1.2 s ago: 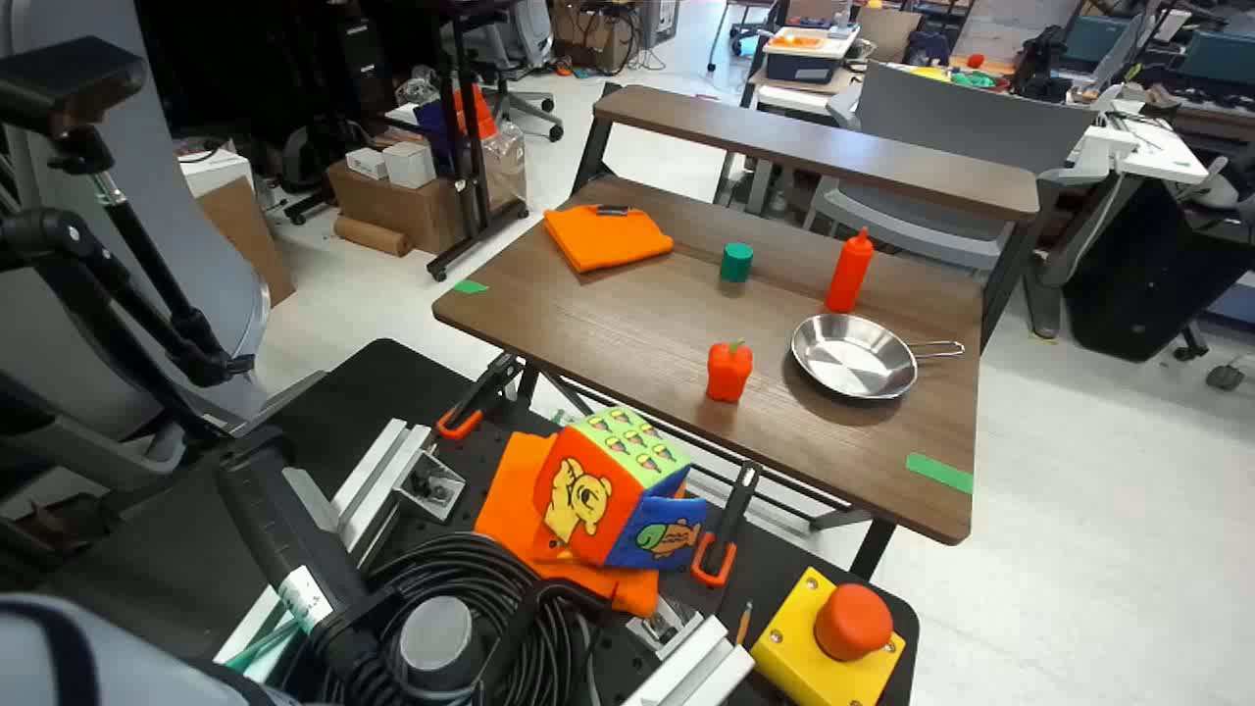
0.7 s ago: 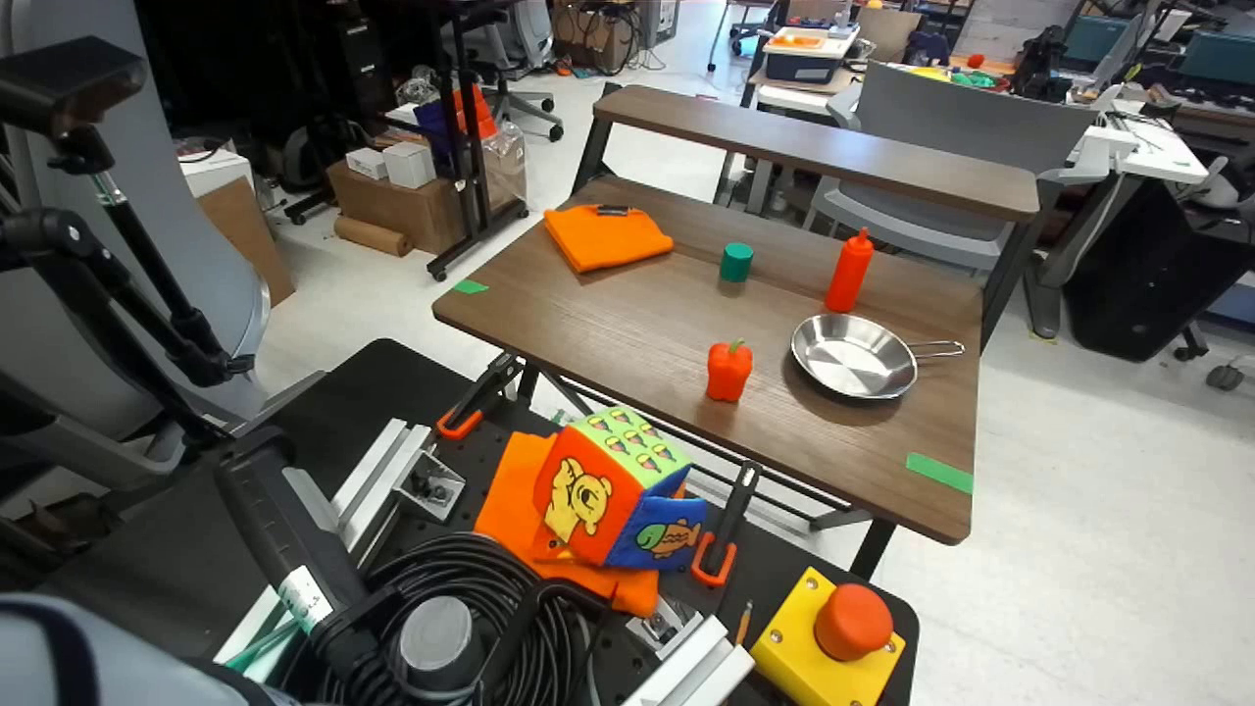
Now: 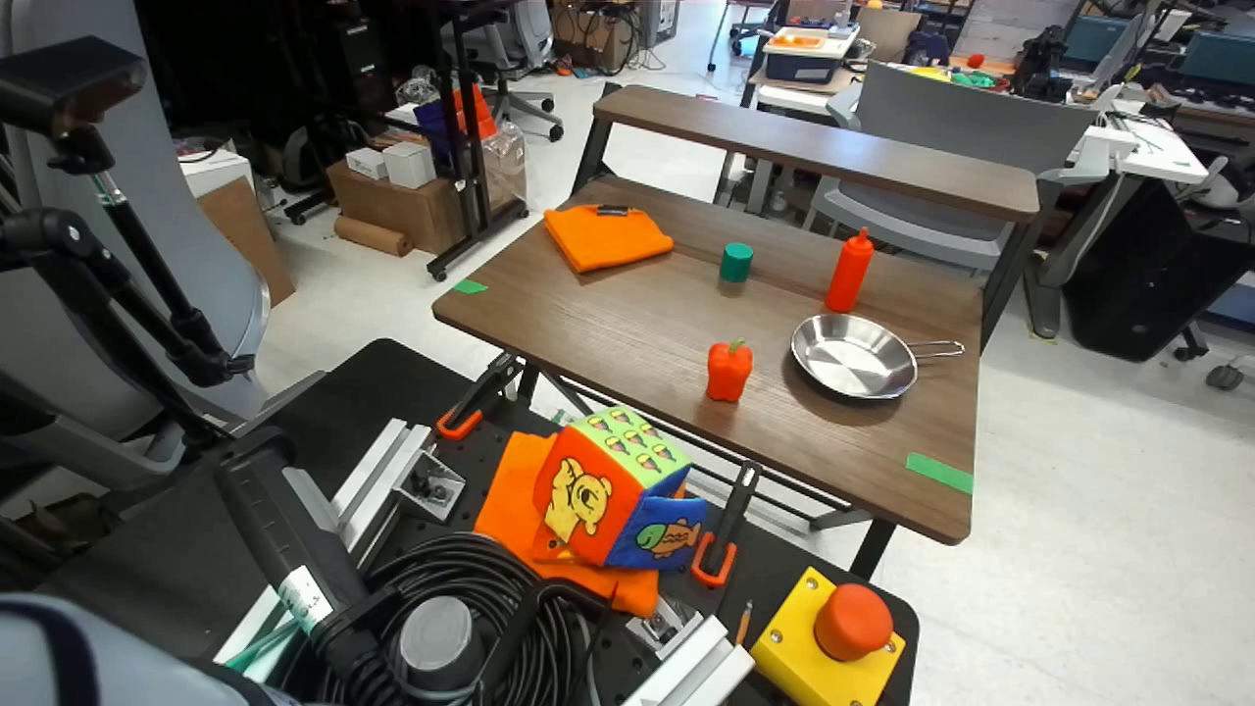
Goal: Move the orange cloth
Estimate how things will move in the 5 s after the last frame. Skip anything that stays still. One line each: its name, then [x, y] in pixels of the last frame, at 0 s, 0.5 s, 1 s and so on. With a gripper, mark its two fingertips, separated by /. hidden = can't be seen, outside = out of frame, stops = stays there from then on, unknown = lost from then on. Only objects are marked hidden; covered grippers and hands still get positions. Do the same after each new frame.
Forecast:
folded orange cloth: [606, 237] [606, 237] [606, 237] [606, 237] [606, 237] [606, 237] [599, 248] [583, 274] [578, 291] stops
gripper: outside outside [680, 0]/outside [679, 100]/[622, 80] [647, 184]/[605, 166] [638, 235]/[599, 222] [626, 273]/[588, 266] [604, 288]/[561, 297] [609, 285]/[566, 302] [630, 241]/[582, 270] [614, 170]/[564, 198]

